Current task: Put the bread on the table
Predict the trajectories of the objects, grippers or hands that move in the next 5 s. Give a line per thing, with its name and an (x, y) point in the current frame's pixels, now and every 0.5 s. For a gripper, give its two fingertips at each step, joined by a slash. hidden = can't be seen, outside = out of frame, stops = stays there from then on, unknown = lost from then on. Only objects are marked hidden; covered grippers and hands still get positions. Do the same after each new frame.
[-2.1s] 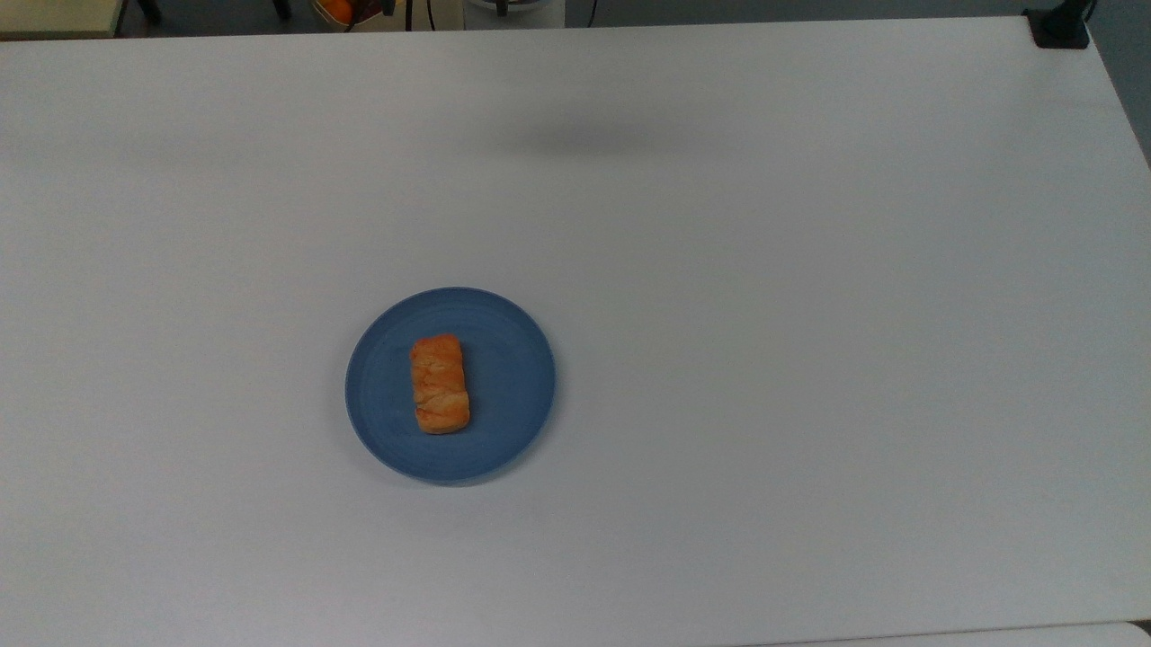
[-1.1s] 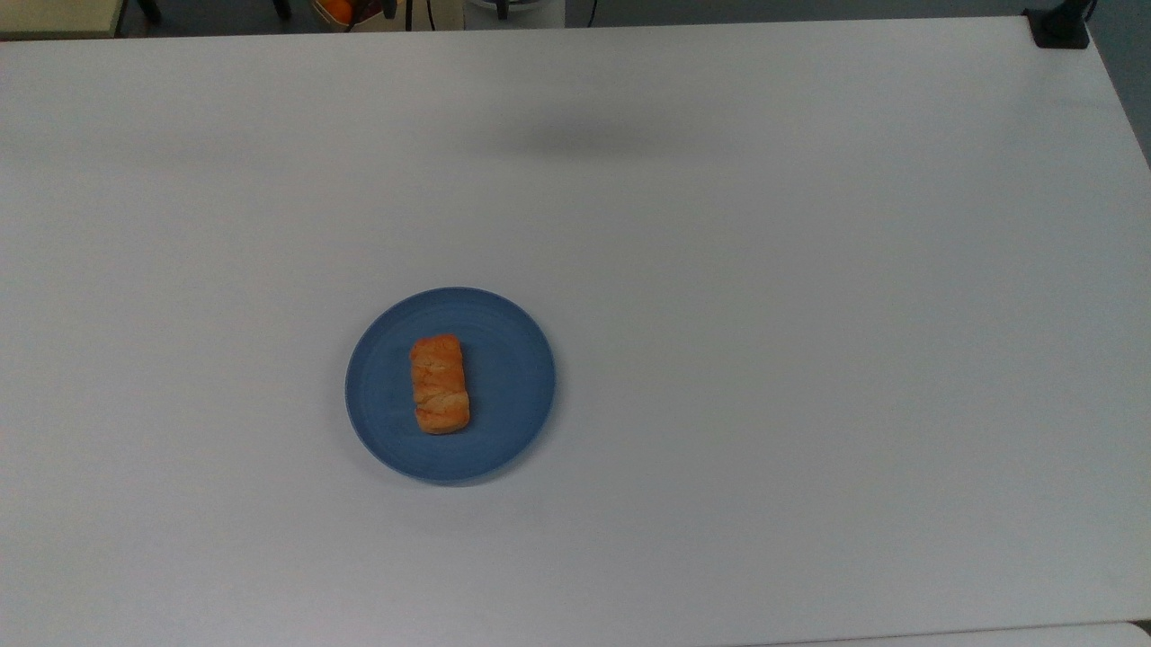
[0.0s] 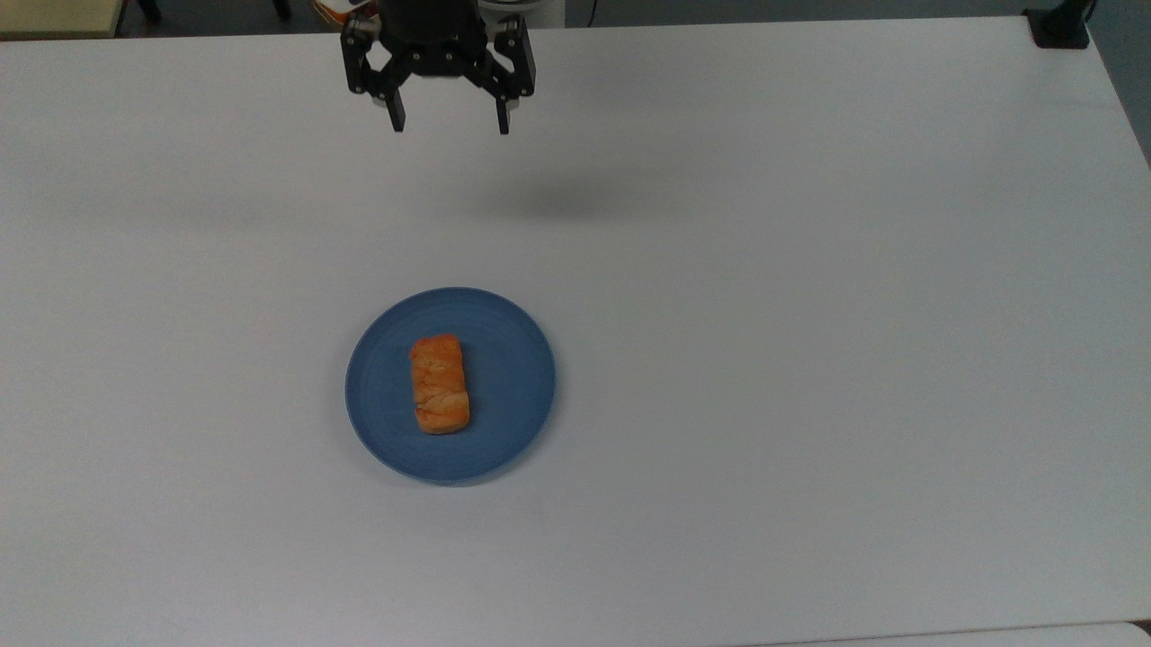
bread: (439, 385) (439, 385) (439, 385) (439, 385) (439, 385) (440, 385) (442, 387) (434, 371) (415, 301) (380, 203) (279, 125)
gripper: (401, 120)/(501, 123) (370, 203)/(472, 204) (371, 290)/(466, 295) (375, 340)/(464, 350) (389, 363)/(474, 371) (390, 370)/(469, 376) (416, 380)/(453, 382) (411, 372)/(450, 376) (383, 302)/(425, 309) (367, 198)/(412, 203) (250, 112)/(297, 111)

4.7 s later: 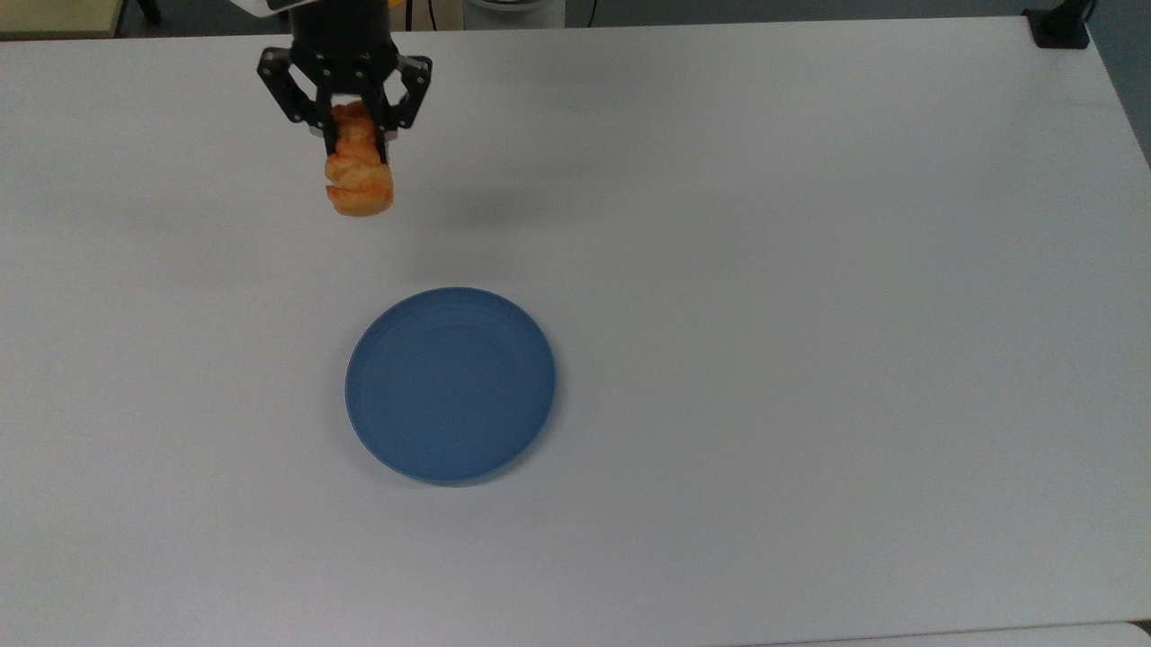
bread: (358, 158) (215, 98) (124, 72) (114, 123) (123, 153) (131, 175) stops
gripper: (333, 155)/(378, 158) (169, 87)/(217, 85) (72, 53)/(119, 51) (60, 103)/(104, 105) (69, 139)/(112, 143) (86, 160)/(129, 164) (63, 151)/(148, 161) (71, 155)/(152, 181) (180, 86)/(254, 119) (324, 44)/(414, 68) (453, 24)/(552, 41)

